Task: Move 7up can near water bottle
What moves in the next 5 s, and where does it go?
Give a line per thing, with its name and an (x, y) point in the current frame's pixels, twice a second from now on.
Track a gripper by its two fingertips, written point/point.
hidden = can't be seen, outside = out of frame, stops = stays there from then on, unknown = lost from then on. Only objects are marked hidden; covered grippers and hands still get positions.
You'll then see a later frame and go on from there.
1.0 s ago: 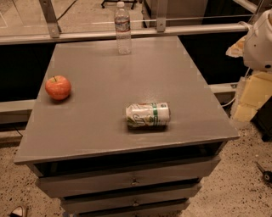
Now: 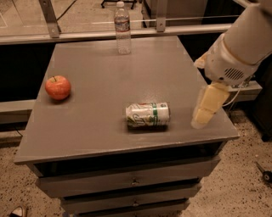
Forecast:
7up can: (148, 115) (148, 115) (148, 115) (147, 114) (146, 113) (156, 100) (160, 93) (159, 90) (156, 81) (151, 69) (147, 61)
robot gripper: (196, 126)/(195, 64) (180, 129)/(182, 73) (167, 132)/(171, 81) (156, 133)/(162, 90) (148, 127)/(153, 103) (158, 113)/(163, 90) (163, 106)/(168, 83) (161, 103)/(166, 81) (158, 93)/(163, 72) (152, 80)/(157, 62) (149, 71)/(153, 54)

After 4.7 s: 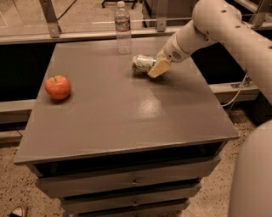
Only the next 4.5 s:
7up can: (149, 65) (146, 59) (145, 57) (143, 55) (142, 54) (140, 52) stops
robot gripper: (150, 76)/(155, 58) (148, 69)/(152, 52) (147, 66)/(151, 49) (145, 64)/(150, 48) (144, 63)/(148, 47) (142, 61)/(147, 45) (143, 63)/(147, 42) (144, 66)/(149, 38) (154, 61)/(162, 28) (164, 56)/(174, 19)

